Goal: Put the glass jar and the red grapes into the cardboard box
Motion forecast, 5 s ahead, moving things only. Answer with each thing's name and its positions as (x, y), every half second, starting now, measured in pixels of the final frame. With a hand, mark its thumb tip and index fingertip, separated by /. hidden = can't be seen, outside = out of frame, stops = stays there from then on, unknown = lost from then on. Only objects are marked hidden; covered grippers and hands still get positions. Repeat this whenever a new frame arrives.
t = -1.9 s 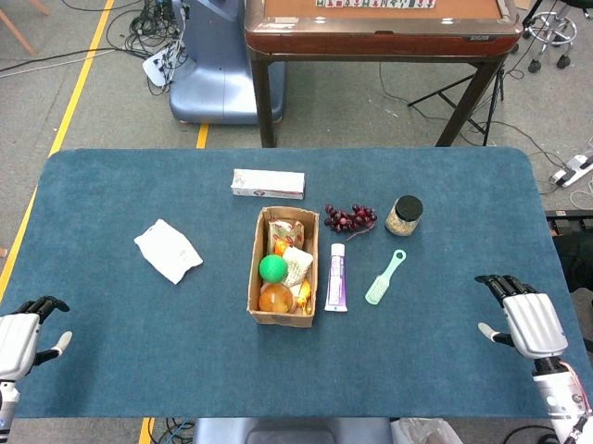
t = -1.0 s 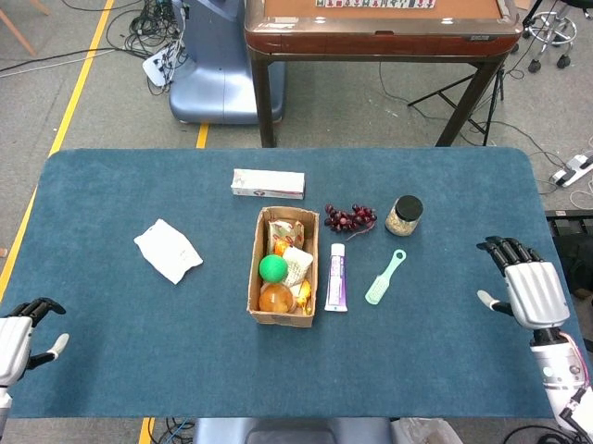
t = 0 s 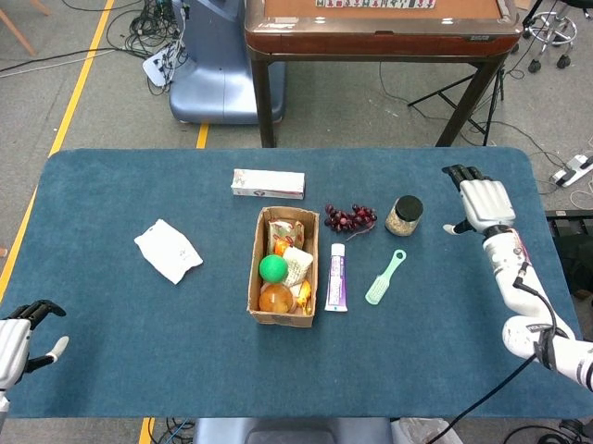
glass jar with black lid: (404, 216) (404, 216) (404, 216) (404, 216) (404, 216) (405, 216) (400, 211) (368, 211) (317, 224) (299, 243) (298, 245)
left robot hand: (67, 339)/(65, 314) (62, 338)/(59, 314) (55, 338)/(52, 314) (51, 338)/(48, 314) (49, 338)/(47, 314) (51, 339)/(48, 314) stops
right robot hand: (445, 227)/(443, 169) (429, 224)/(426, 172) (414, 225)/(410, 175) (407, 225)/(398, 178) (406, 225)/(396, 181) (407, 226)/(399, 191) (399, 220)/(392, 188) (368, 223)/(358, 188) (317, 238)/(302, 201) (296, 253)/(269, 203) (316, 249)/(286, 192)

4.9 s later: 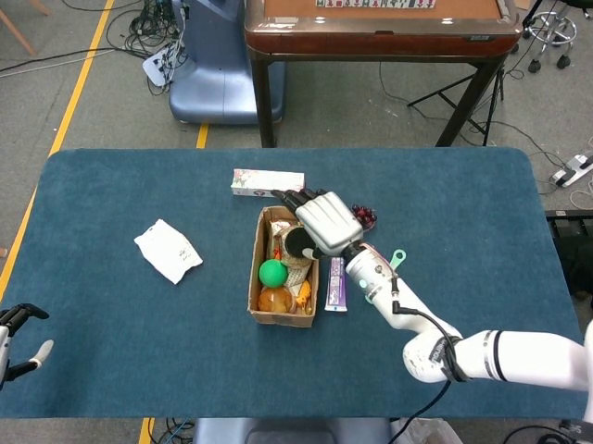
bunch of red grapes: (350, 219) (350, 219) (350, 219) (350, 219) (350, 219) (350, 219) (350, 220) (350, 218) (352, 214) (355, 205) (342, 200)
right robot hand: (305, 252)/(272, 192) (360, 240)/(339, 191) (367, 233)/(350, 187) (370, 228)/(359, 185) (364, 232)/(355, 192) (359, 230)/(352, 200) (359, 228)/(353, 206) (360, 227)/(355, 211) (362, 223)/(357, 208) (360, 211)/(356, 196) (348, 205)/(341, 190)

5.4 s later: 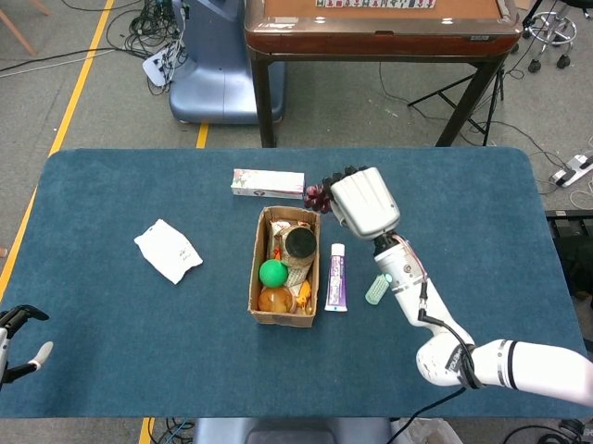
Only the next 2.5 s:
bunch of red grapes: (323, 200) (300, 240) (292, 271) (296, 288) stops
left robot hand: (51, 343)/(48, 318) (52, 344)/(49, 319) (52, 344)/(49, 319) (51, 344)/(48, 319) (54, 342)/(51, 317) (62, 339)/(59, 314)
right robot hand: (334, 206)/(324, 190) (313, 244)/(300, 226) (302, 273)/(285, 254) (307, 285)/(284, 258) (361, 278)/(338, 241) (440, 290)/(429, 250)

